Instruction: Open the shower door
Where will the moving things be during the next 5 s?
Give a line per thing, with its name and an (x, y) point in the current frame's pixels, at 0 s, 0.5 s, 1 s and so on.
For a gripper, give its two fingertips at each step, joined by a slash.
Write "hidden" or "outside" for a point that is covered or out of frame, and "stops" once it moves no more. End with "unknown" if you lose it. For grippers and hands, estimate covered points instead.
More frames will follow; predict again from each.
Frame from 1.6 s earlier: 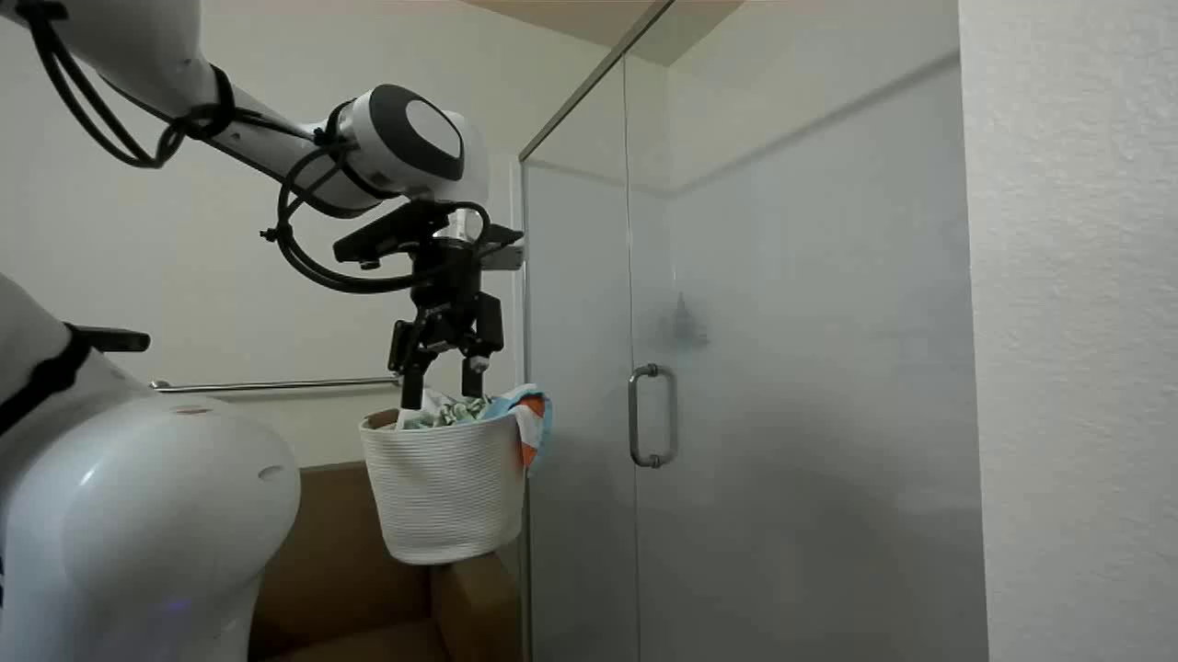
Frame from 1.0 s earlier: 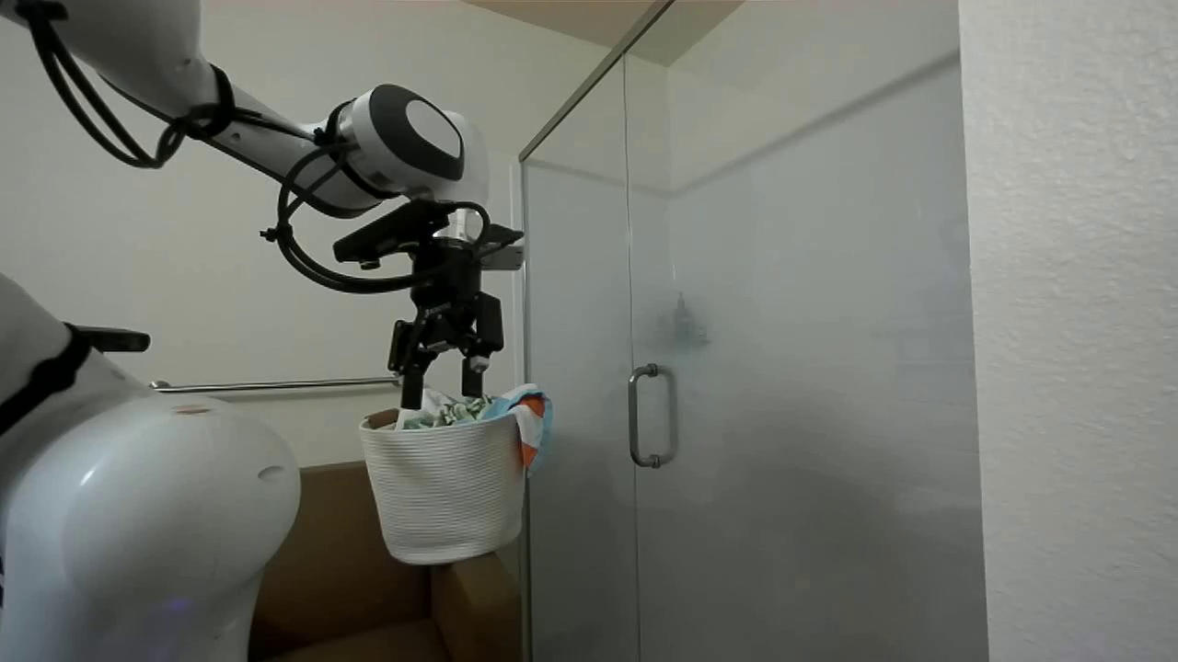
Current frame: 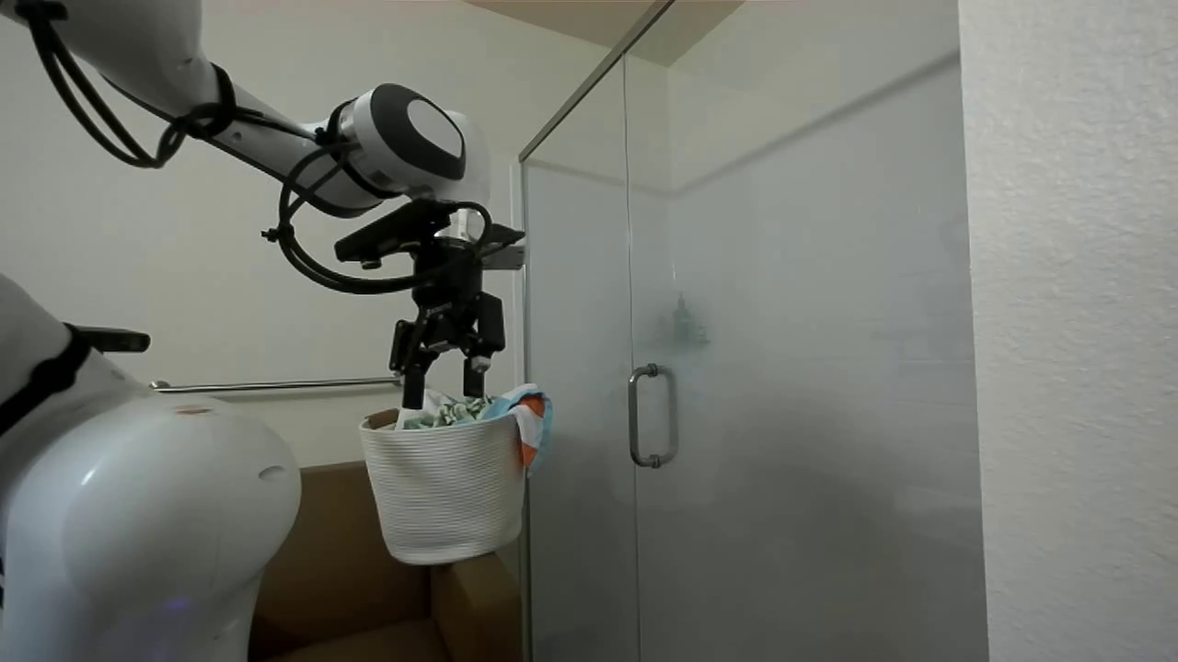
gripper: (472, 396)/(418, 409) (565, 374)/(506, 395) (650, 403)/(596, 414) (658, 414)/(604, 423) (664, 404)/(613, 413) (649, 405)/(604, 409) (636, 391)/(595, 391) (661, 403)/(617, 398) (658, 405)/(615, 399) stops

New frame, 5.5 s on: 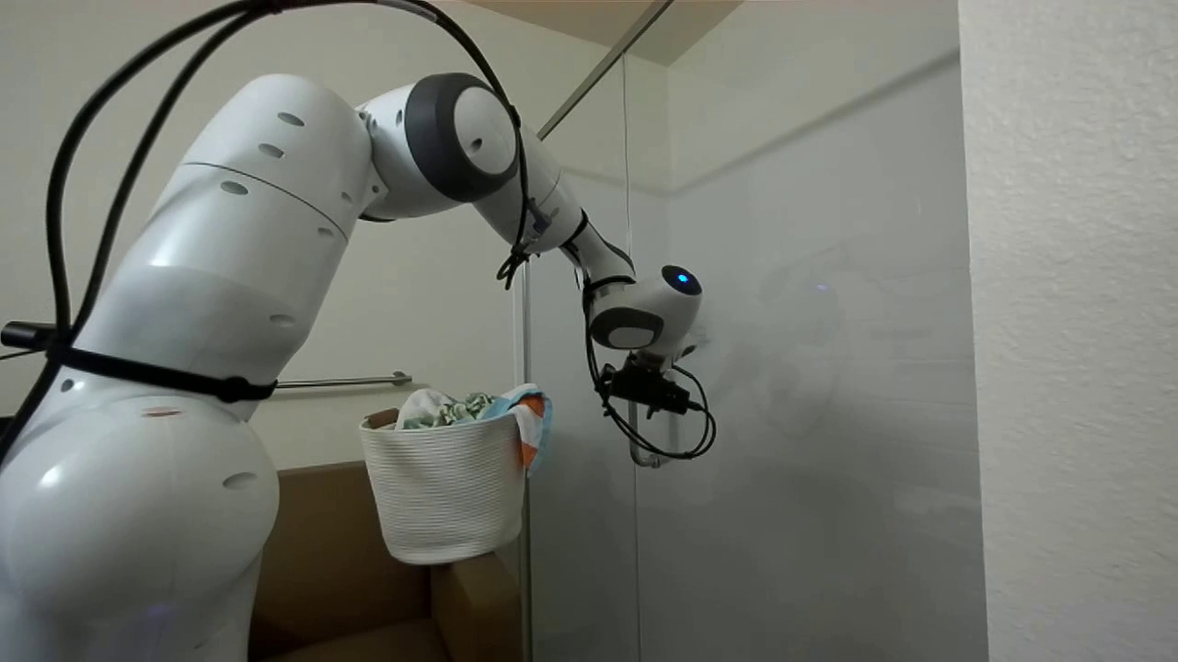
gripper: (646, 416)/(606, 405) (633, 415)/(593, 409) (632, 416)/(593, 413) (632, 419)/(594, 416) (635, 419)/(597, 417) (640, 416)/(603, 416) (637, 427)/(601, 423) (630, 425)/(595, 417) stops

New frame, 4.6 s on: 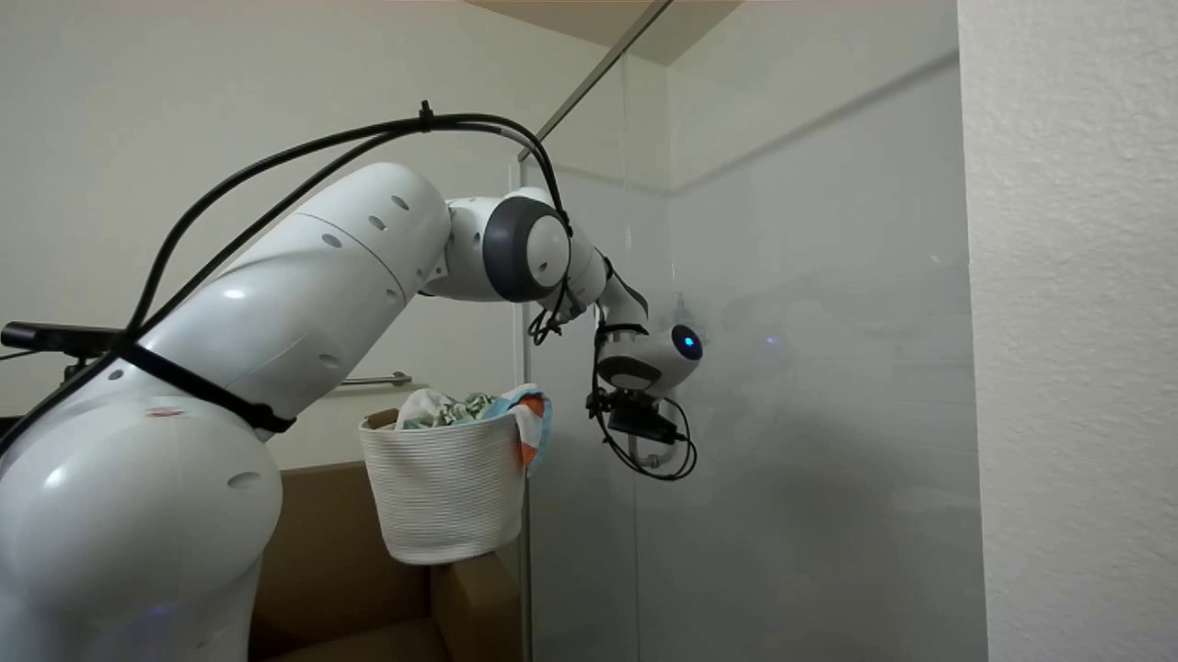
glass shower door: (803, 331) (802, 331) (799, 331) (784, 331) (779, 331) (774, 331) (769, 331) (763, 331) (749, 331) stops
gripper: (627, 425)/(592, 415) (624, 425)/(589, 415) (616, 425)/(581, 413) (586, 430)/(552, 415) (564, 434)/(528, 419) (565, 434)/(528, 419) (563, 435)/(527, 419) (553, 437)/(516, 422) (537, 451)/(496, 435) (573, 443)/(526, 432) (597, 421)/(548, 419)

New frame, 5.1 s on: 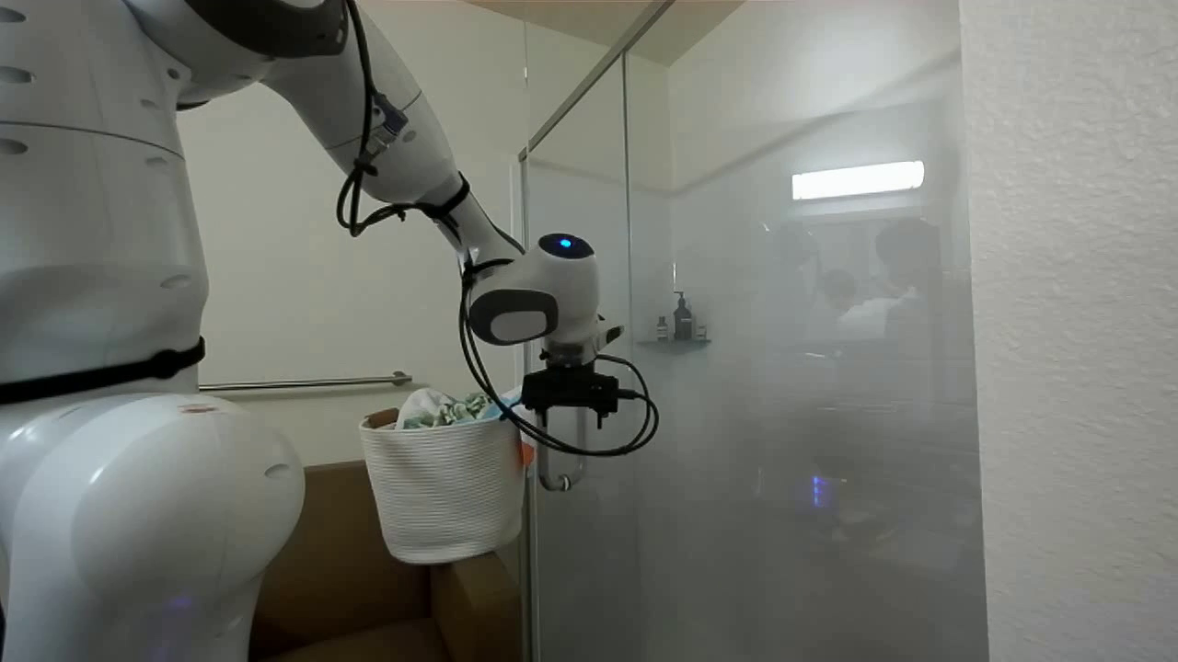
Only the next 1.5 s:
gripper: (596, 426)/(547, 424) (588, 484)/(534, 478) (536, 409)/(486, 412) (529, 352)/(482, 361)

